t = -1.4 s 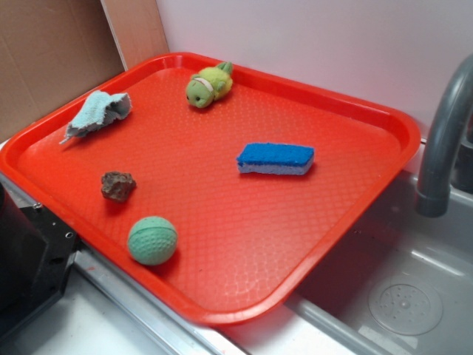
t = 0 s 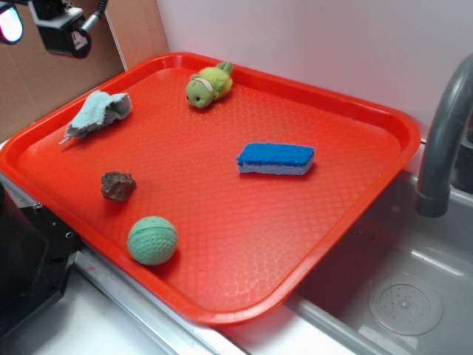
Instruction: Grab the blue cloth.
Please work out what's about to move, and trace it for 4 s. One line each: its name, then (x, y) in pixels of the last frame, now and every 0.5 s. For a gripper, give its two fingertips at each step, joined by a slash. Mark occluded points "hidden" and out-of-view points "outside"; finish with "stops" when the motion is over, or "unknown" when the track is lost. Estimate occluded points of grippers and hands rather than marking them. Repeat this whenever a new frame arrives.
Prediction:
light blue cloth: (98, 114) (98, 114) (98, 114) (98, 114) (98, 114) (99, 115) (102, 118) (105, 103) (137, 30)
robot's right gripper: (20, 40)/(74, 52) (22, 54)/(76, 65) (11, 94)/(60, 109) (71, 88)/(106, 106) (85, 85)/(116, 104) (74, 110)/(103, 127) (92, 127)/(110, 138) (106, 128)/(114, 134) (129, 45)/(139, 52)

